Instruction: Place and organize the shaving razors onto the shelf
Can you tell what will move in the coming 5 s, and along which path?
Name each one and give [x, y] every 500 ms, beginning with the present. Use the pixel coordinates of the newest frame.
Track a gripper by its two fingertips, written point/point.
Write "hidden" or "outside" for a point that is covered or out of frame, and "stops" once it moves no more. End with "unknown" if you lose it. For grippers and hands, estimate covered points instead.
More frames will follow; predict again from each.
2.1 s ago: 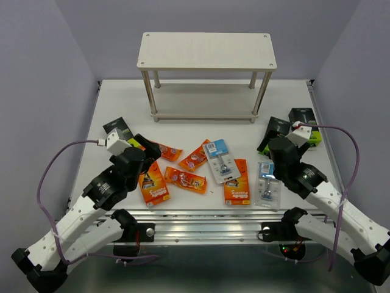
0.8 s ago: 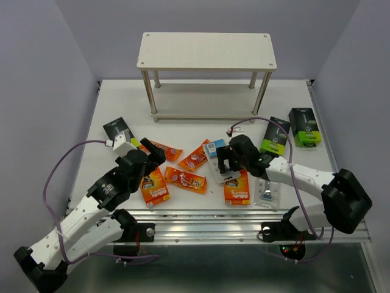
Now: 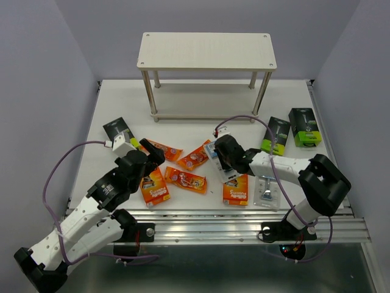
blue razor blister pack: [222, 161] [222, 144] [222, 116] [223, 102] [224, 100] [228, 99] [233, 99] [236, 99] [239, 99] stops
robot's right gripper: [223, 161]/[225, 160] [226, 147]/[229, 146] [221, 115]/[224, 115] [224, 101]/[226, 101] [224, 99]/[227, 99] [227, 97]/[229, 97] [234, 96]/[236, 96] [237, 97]/[239, 96] [237, 97]/[240, 96] [235, 98]/[242, 97] [235, 99]/[244, 98]

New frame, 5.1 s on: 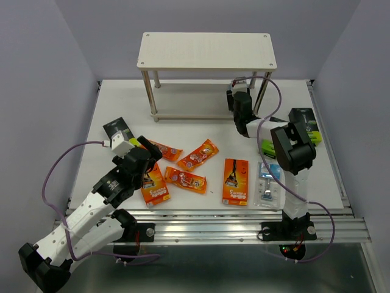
blue razor blister pack: [268, 186] [268, 186] [268, 186] [268, 186] [268, 186] [268, 186] [264, 168] [224, 140] [207, 113] [209, 105] [215, 102]
robot's left gripper: [140, 159]/[156, 146] [140, 158]/[156, 146] [143, 157]/[160, 147] [147, 157]/[164, 148] [146, 157]/[164, 148] [146, 157]/[163, 148] [145, 157]/[162, 147] [142, 157]/[159, 147] [140, 157]/[157, 147] stops
robot's right gripper: [235, 98]/[245, 96] [227, 107]/[246, 104] [236, 137]/[257, 140] [258, 176]/[279, 183] [264, 182]/[277, 187] [267, 184]/[270, 185] [263, 167]/[266, 167] [224, 137]/[227, 136] [208, 111]/[211, 110] [208, 104]/[211, 104] [215, 101]/[218, 101]

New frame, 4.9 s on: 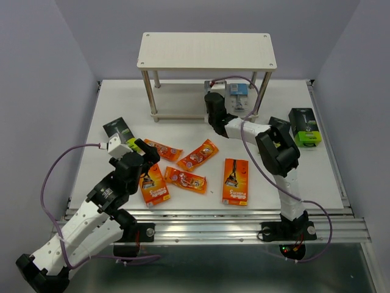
robot's left gripper: [138, 159]/[155, 148] [138, 159]/[155, 148] [138, 159]/[155, 148] [138, 159]/[155, 148] [138, 160]/[155, 148] [138, 159]/[155, 148] [137, 159]/[154, 148] [139, 161]/[155, 150] [145, 164]/[161, 154] [153, 167]/[169, 158] [152, 166]/[167, 157]
robot's right gripper: [215, 100]/[217, 100] [214, 99]/[217, 99] [216, 97]/[219, 97] [216, 97]/[219, 97] [215, 97]/[221, 97] [211, 98]/[222, 97] [207, 93]/[227, 92] [200, 106]/[220, 103] [197, 138]/[217, 138] [190, 159]/[208, 163] [184, 162]/[201, 168]

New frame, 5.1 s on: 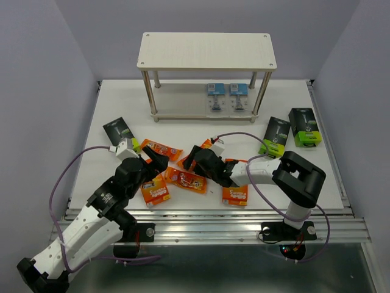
orange razor pouch: [197, 155] [198, 156] [198, 156] [201, 156] [200, 139] [195, 119] [193, 108] [193, 105] [194, 103] [195, 99] [196, 99]
robot's left gripper: [152, 166]/[167, 157] [151, 166]/[166, 157] [148, 167]/[164, 157] [148, 167]/[163, 158] [146, 167]/[161, 157] stops
robot's right gripper: [184, 162]/[199, 168] [183, 163]/[193, 169] [187, 166]/[190, 168] [195, 167]/[195, 167] [198, 157]/[198, 157] [194, 130]/[194, 130] [195, 122]/[195, 122] [197, 119]/[197, 119] [198, 115]/[198, 115] [200, 111]/[200, 111] [201, 111]/[201, 110]

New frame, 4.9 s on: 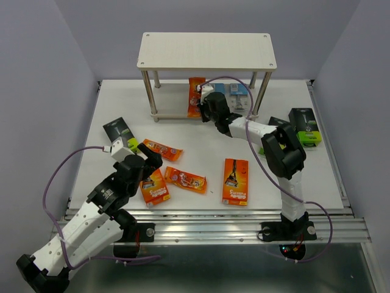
robot's left gripper: [143, 165]/[159, 154] [144, 165]/[160, 154] [143, 165]/[160, 154] [143, 165]/[160, 154] [143, 165]/[159, 154] [143, 165]/[160, 154] [143, 165]/[159, 153] [148, 171]/[163, 161] [159, 171]/[176, 164] [162, 171]/[177, 165] [167, 176]/[176, 173]
robot's right gripper: [200, 111]/[201, 110] [202, 111]/[202, 111] [202, 110]/[203, 110] [202, 110]/[202, 110] [200, 110]/[205, 109] [200, 105]/[206, 103] [193, 119]/[209, 110] [197, 156]/[211, 145] [199, 168]/[212, 157] stops

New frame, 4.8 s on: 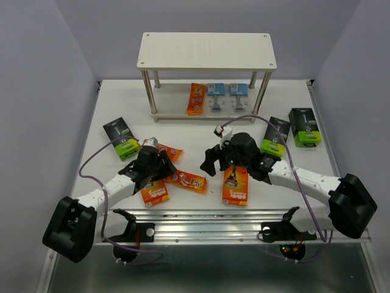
orange razor pouch: [185, 180] [187, 180] [189, 179] [176, 157] [162, 136] [157, 116] [162, 108] [170, 106] [174, 108] [176, 107] [178, 107]
robot's left gripper: [166, 173]/[176, 169] [169, 178]/[175, 175] [173, 175]/[173, 175] [167, 158]/[167, 158] [153, 133]/[153, 133] [147, 111]/[147, 111] [159, 101]/[159, 101] [165, 101]/[165, 101] [167, 103]/[167, 103] [171, 111]/[171, 111] [176, 115]/[176, 115]
robot's right gripper: [199, 168]/[213, 157] [200, 167]/[213, 156] [201, 168]/[215, 157] [206, 160]/[221, 150] [211, 155]/[228, 147] [213, 152]/[232, 145] [216, 150]/[235, 143] [218, 148]/[237, 141] [219, 147]/[238, 141] stops

